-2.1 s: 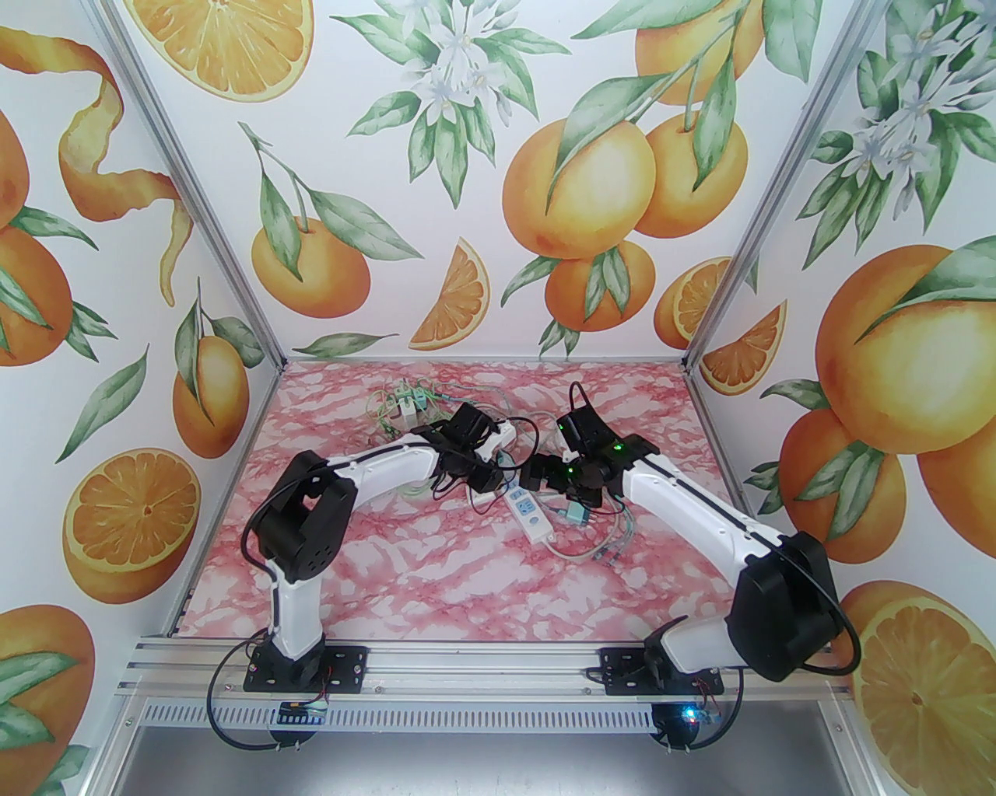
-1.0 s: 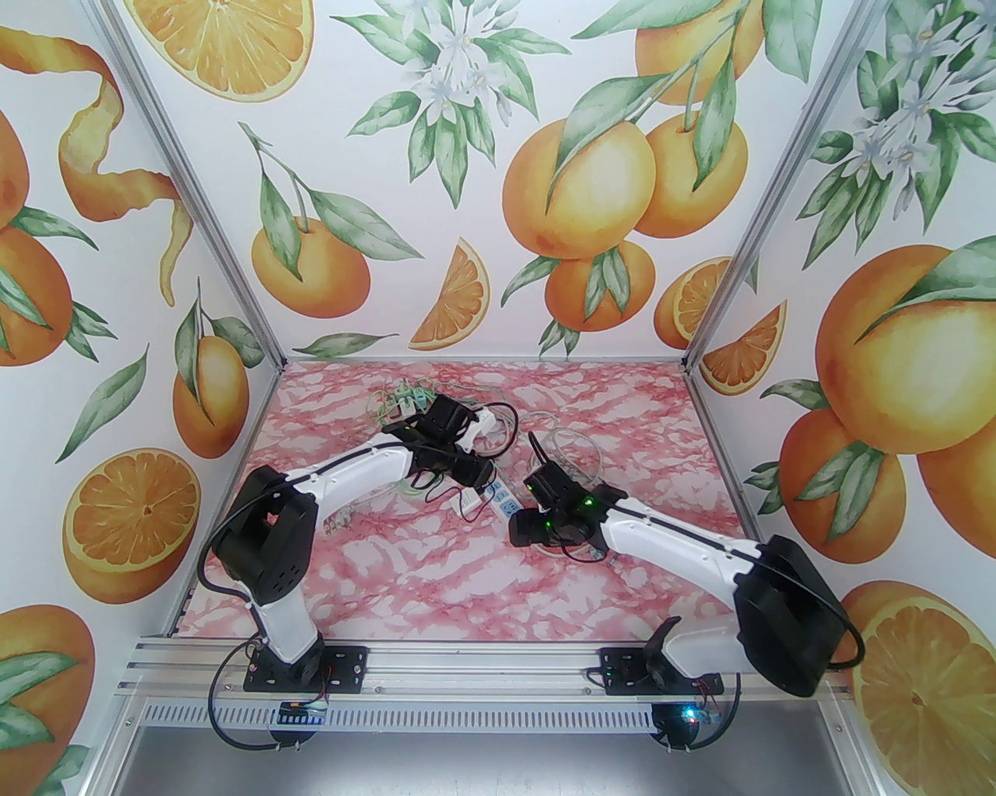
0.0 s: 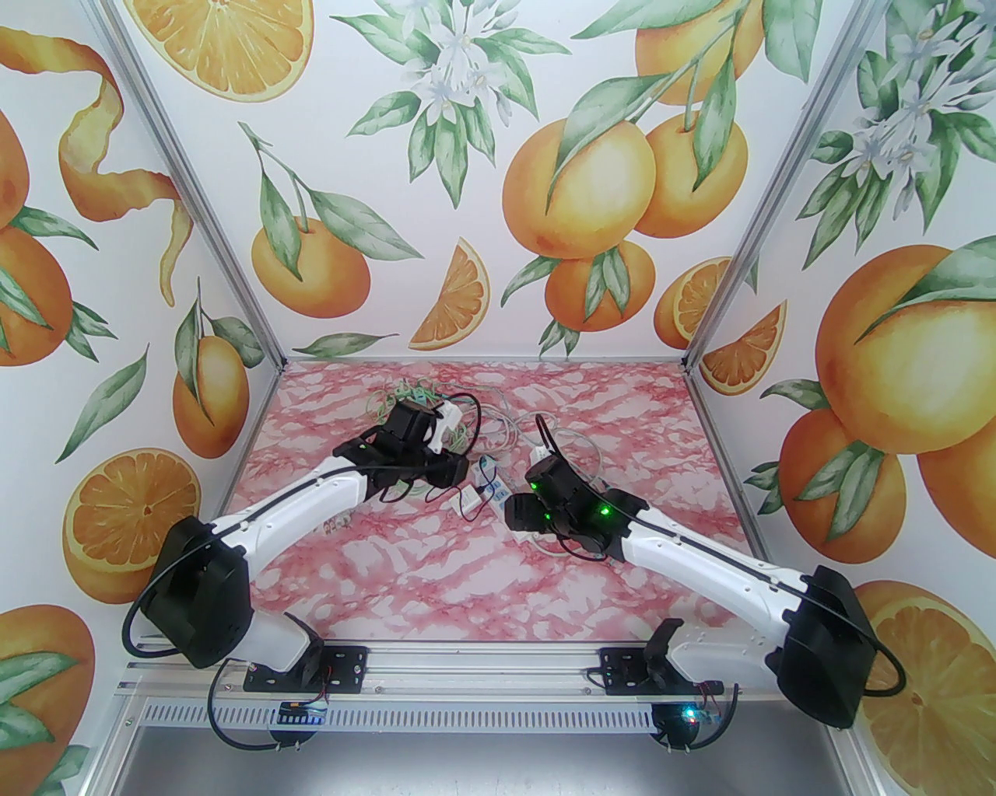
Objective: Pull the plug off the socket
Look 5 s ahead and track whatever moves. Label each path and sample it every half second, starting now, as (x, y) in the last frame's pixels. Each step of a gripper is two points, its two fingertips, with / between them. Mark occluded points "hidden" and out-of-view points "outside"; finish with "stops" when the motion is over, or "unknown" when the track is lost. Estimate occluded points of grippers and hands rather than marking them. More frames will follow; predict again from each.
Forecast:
left gripper: (464, 480)/(470, 469) (487, 519)/(496, 508) (483, 516)/(493, 505) (483, 500)/(492, 489) (487, 463)/(497, 452) (492, 426)/(501, 415) (469, 447)/(477, 435) (454, 467)/(462, 454) (478, 483)/(487, 472) (484, 487)/(493, 477) (484, 487)/(493, 477)
right gripper: (507, 522)/(507, 505) (526, 515)/(528, 497) (526, 517)/(528, 499) (526, 518)/(527, 501) (525, 518)/(527, 501) (524, 518)/(526, 501) (519, 519)/(521, 501) (515, 519)/(517, 502) (514, 521)/(515, 503) (512, 522)/(514, 505) (506, 515)/(514, 498)

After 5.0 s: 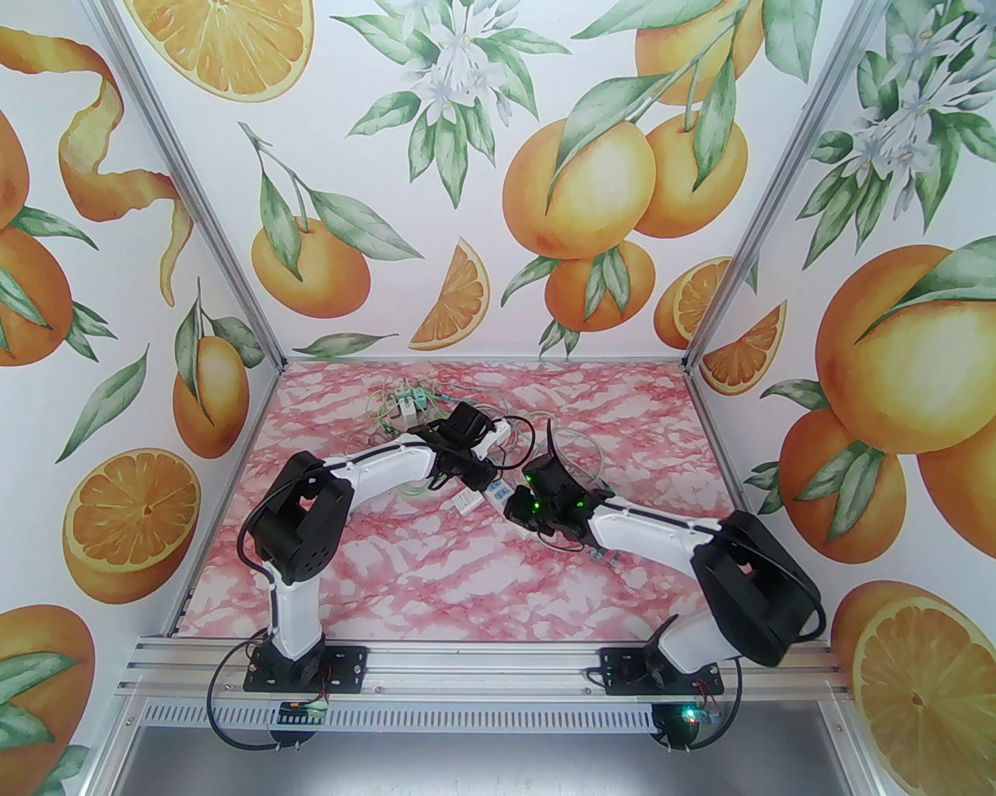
white power strip: (503, 499) (503, 499) (504, 500) (506, 501) (510, 503) (512, 504) (512, 504) (512, 504) (513, 504) (515, 505) (530, 504)
left gripper: (484, 487)/(493, 477) (482, 485)/(491, 475) (480, 475)/(489, 465) (476, 464)/(486, 455) (470, 500)/(480, 489) (491, 532)/(499, 519) (522, 546)/(528, 532) (504, 565)/(517, 550) (458, 540)/(471, 520) (406, 478)/(411, 454) (399, 451)/(400, 431)
right gripper: (506, 515)/(514, 497) (505, 512)/(513, 496) (506, 511)/(514, 495) (513, 510)/(521, 495) (535, 498)/(540, 481) (554, 493)/(559, 476) (566, 502)/(570, 485) (561, 502)/(566, 485) (516, 493)/(520, 477) (450, 484)/(452, 470) (478, 494)/(479, 479)

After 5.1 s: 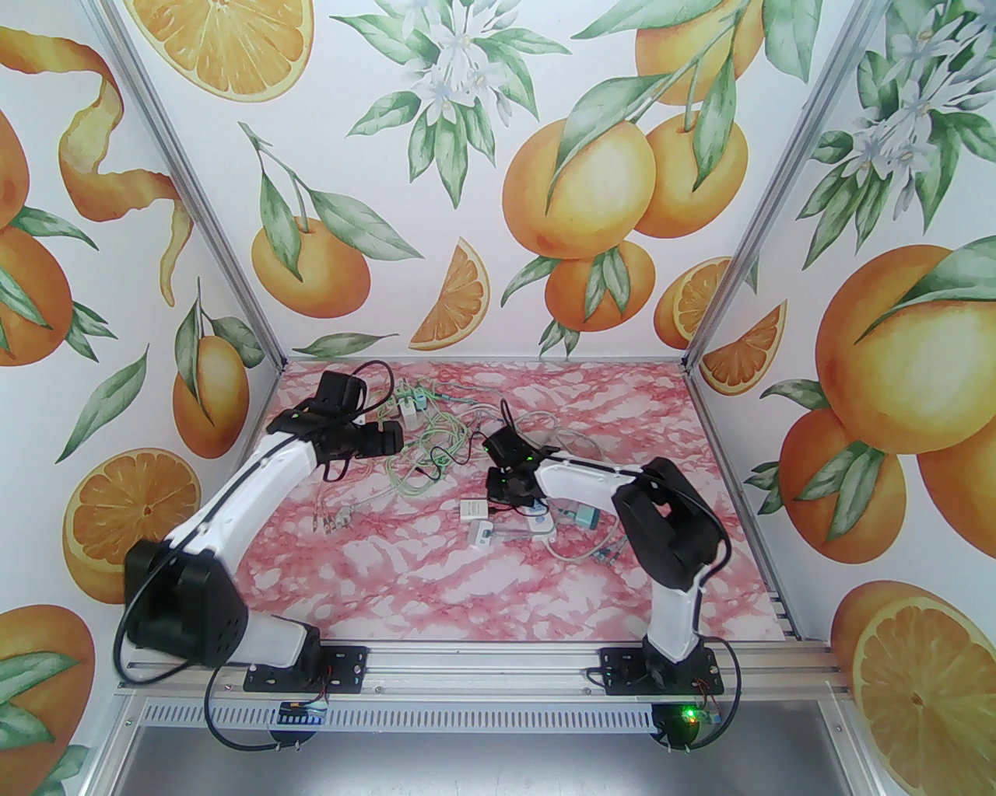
white power strip: (534, 504) (554, 498) stops
white charger with black cable: (475, 508) (492, 507) stops
teal socket cube: (419, 400) (419, 400) hidden hidden hidden (439, 473) stops
light green cable bundle: (423, 454) (423, 454) (423, 454) (426, 457) (434, 492) (439, 518) stops
left gripper: (400, 448)/(400, 429) (419, 417)/(417, 401) (419, 417)/(428, 409) (412, 439)/(424, 431) (426, 477)/(437, 466) (433, 497)/(442, 483) (426, 491)/(436, 477) stops
right gripper: (489, 497)/(490, 482) (509, 485)/(510, 470) (503, 482)/(506, 466) (488, 455)/(492, 439) (475, 439)/(478, 425) (463, 440)/(466, 426) (453, 444)/(456, 431) (446, 446)/(449, 434) (439, 448)/(442, 436) stops

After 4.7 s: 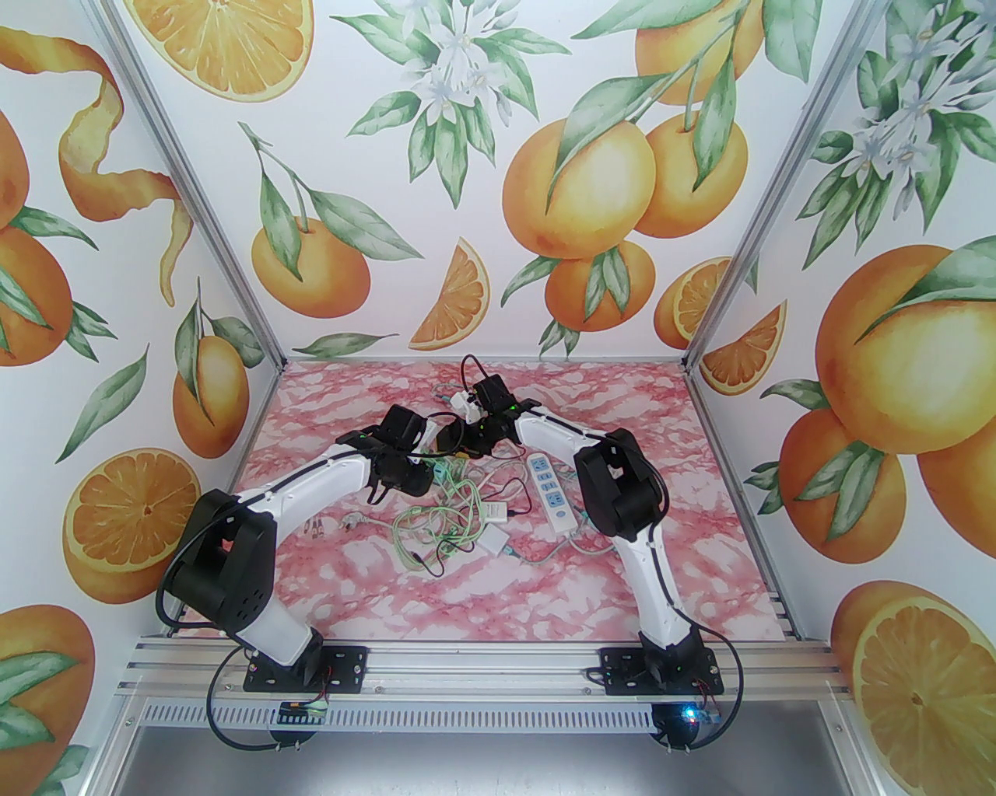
right gripper: (436, 449)/(439, 437) (442, 457)/(445, 444) (445, 458)/(447, 445) (448, 459)/(448, 446) (448, 460)/(447, 448) (446, 463)/(445, 451) (445, 465)/(444, 452) (444, 465)/(443, 452) (445, 465)/(443, 452) (452, 464)/(451, 451) (456, 459)/(457, 446)

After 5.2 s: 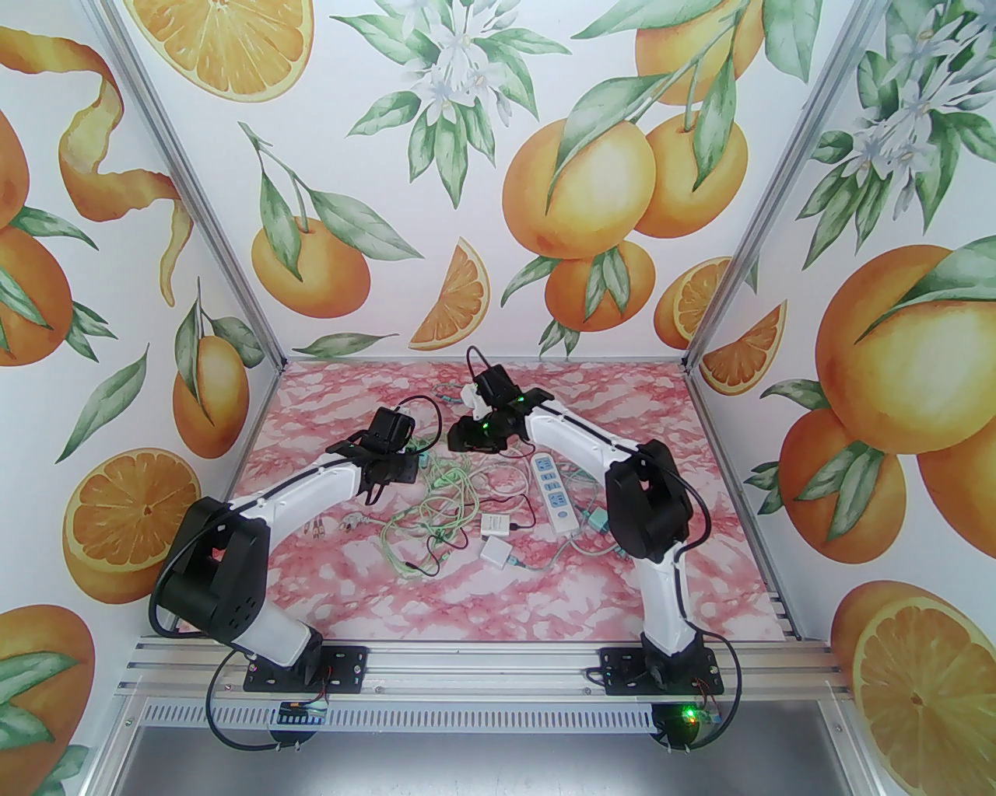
white power strip: (554, 494) (555, 496) (569, 497) (581, 496) stops
teal charger: (599, 519) hidden (612, 522) (620, 526) (622, 527) hidden hidden hidden hidden hidden hidden
teal socket cube: (425, 462) (394, 451) (411, 457) (423, 457) stops
left gripper: (414, 477)/(420, 462) (388, 470)/(393, 454) (405, 474)/(410, 457) (415, 475)/(419, 457) (417, 474)/(421, 457) (417, 474)/(422, 457) (417, 475)/(422, 459) (418, 477)/(424, 461) (417, 478)/(423, 462) (410, 475)/(416, 458) (403, 471)/(408, 453)
right gripper: (450, 448)/(451, 434) (436, 468)/(436, 454) (472, 478)/(474, 464) (471, 476)/(472, 462) (449, 464)/(450, 451) (433, 460)/(435, 447) (428, 460)/(430, 447) stops

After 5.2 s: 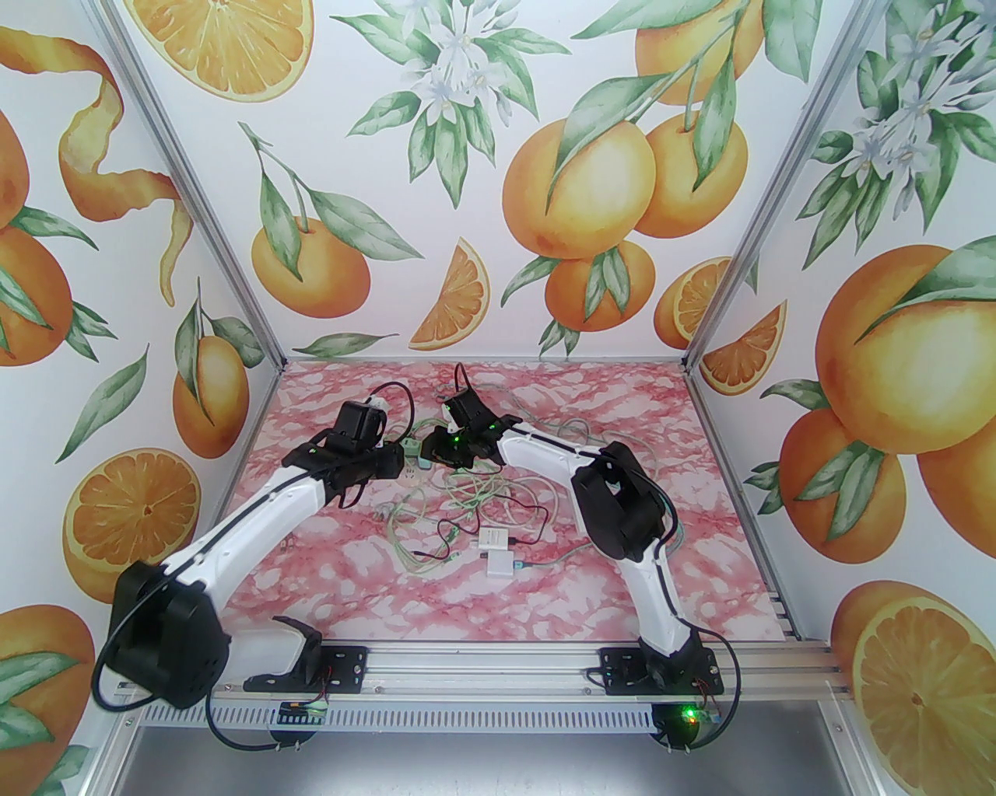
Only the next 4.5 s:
left gripper: (400, 469)/(405, 451) (368, 504)/(371, 486) (360, 493)/(363, 477) (385, 430)/(388, 416) (409, 349)/(412, 339) (375, 308)/(378, 298) (329, 295)/(333, 284) (338, 307)/(341, 296) (336, 315)/(340, 304) (335, 332)/(338, 321)
right gripper: (422, 457)/(423, 445) (421, 457)/(423, 445) (423, 459)/(426, 445) (441, 454)/(443, 440) (468, 444)/(471, 429) (467, 445)/(470, 429) (434, 454)/(433, 439) (422, 443)/(420, 428) (468, 428)/(468, 414) (500, 410)/(501, 397)

